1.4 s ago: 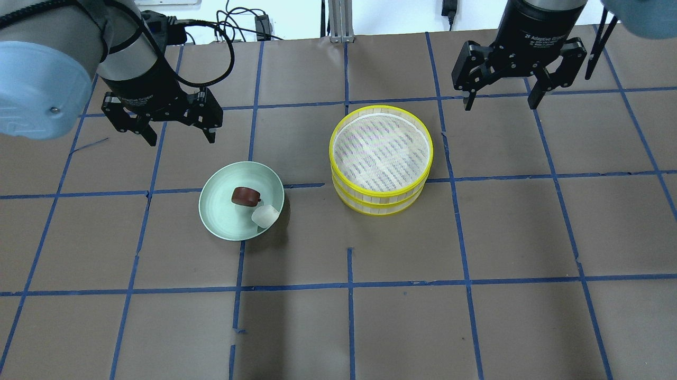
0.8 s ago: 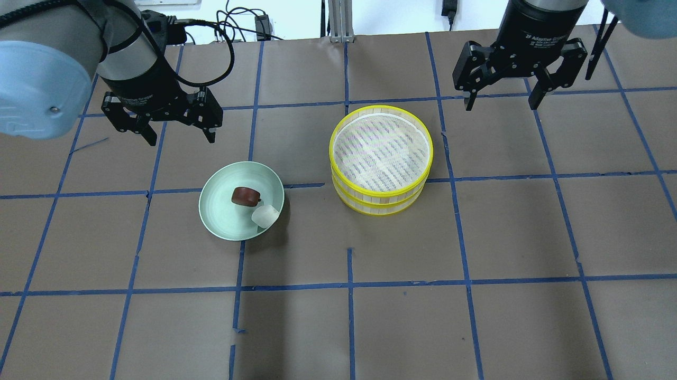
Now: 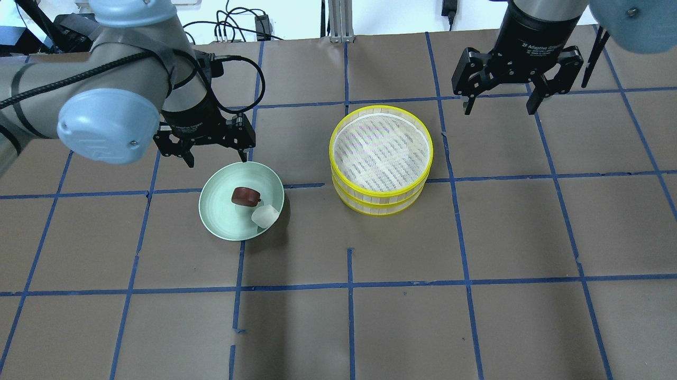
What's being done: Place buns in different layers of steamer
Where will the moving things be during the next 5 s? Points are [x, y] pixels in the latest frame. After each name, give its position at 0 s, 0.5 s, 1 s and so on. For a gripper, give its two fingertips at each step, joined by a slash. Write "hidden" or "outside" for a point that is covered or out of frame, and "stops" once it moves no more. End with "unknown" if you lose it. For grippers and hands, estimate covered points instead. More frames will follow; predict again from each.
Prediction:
white bun: [264, 216] [264, 216] [264, 216] [264, 216] [265, 215] [266, 214] [266, 215] [264, 216] [262, 200] [286, 170] [330, 148]
yellow-rimmed steamer layer: [381, 155] [381, 155] [381, 155] [381, 155] [381, 155] [381, 155] [381, 155] [383, 149] [411, 131] [514, 124] [571, 131]
robot's left gripper: [194, 163]/[243, 158] [230, 180]/[271, 174] [249, 200]/[287, 194] [251, 211]/[289, 203] [253, 212]/[288, 204] [258, 210]/[284, 204] [257, 217]/[283, 211] [263, 224]/[276, 221] [267, 201]/[270, 200] [283, 167]/[286, 166] [336, 142]/[338, 140]
robot's right gripper: [468, 111]/[526, 112] [453, 110]/[508, 110] [409, 130]/[456, 130] [401, 139]/[445, 138] [406, 148]/[446, 148] [411, 150]/[447, 151] [419, 155]/[438, 156] [429, 151]/[433, 151] [459, 130]/[463, 130] [564, 112]/[569, 111] [630, 125]/[635, 124]

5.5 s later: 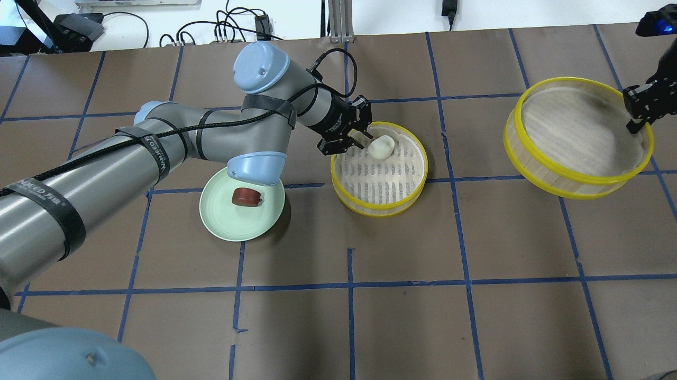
white bun: [381, 148] [393, 141] [398, 147] hidden hidden hidden hidden hidden hidden hidden hidden
brown bun: [245, 196] [245, 196] [245, 196] [245, 196] [245, 196] [245, 191] [243, 176] [253, 156] [278, 136] [290, 133] [297, 133]
yellow-rimmed steamer layer: [579, 137] [566, 135] [497, 130] [454, 136] [411, 142] [380, 147] [378, 151] [377, 154] stops
robot's left gripper: [364, 144]/[369, 138] [339, 147]/[367, 124] [268, 151]/[306, 143] [228, 175]/[265, 173] [225, 190]/[261, 188] [231, 194]/[260, 192] [242, 185]/[249, 185] [245, 151]/[251, 150] [278, 129]/[284, 128] [291, 131]/[297, 130] [295, 127]/[301, 125]
robot's right gripper: [631, 130]/[636, 130] [623, 125]/[627, 124] [555, 126]/[559, 126] [481, 135]/[485, 135] [436, 138]/[440, 138] [430, 152]/[433, 152] [425, 154]/[429, 155] stops

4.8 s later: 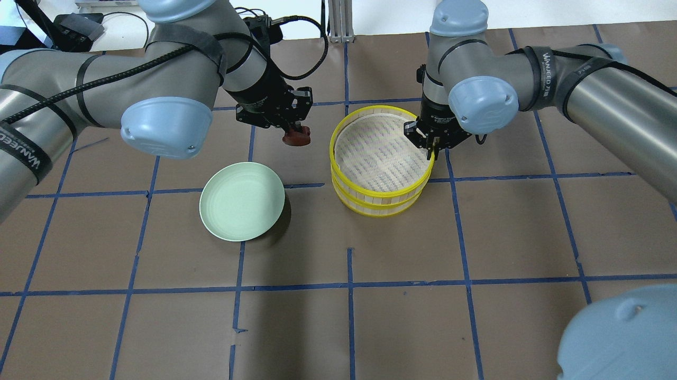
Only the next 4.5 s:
brown bun: [296, 135] [298, 130] [319, 128] [343, 127] [356, 133] [353, 150] [352, 159] stops
robot's left gripper: [293, 129]/[300, 127] [294, 125]/[301, 123] [296, 126]/[302, 124] [318, 122]/[324, 120] [365, 125]/[369, 123] [351, 128]/[387, 112] [283, 114]/[324, 108] [195, 137]/[243, 136] [161, 149]/[215, 150] [152, 156]/[207, 158]
robot's right gripper: [430, 157]/[433, 157] [428, 160]/[431, 160] [427, 162]/[434, 162] [433, 139]/[473, 138] [464, 119]/[515, 118] [479, 107]/[539, 104] [474, 106]/[534, 103] [466, 111]/[524, 107] stops

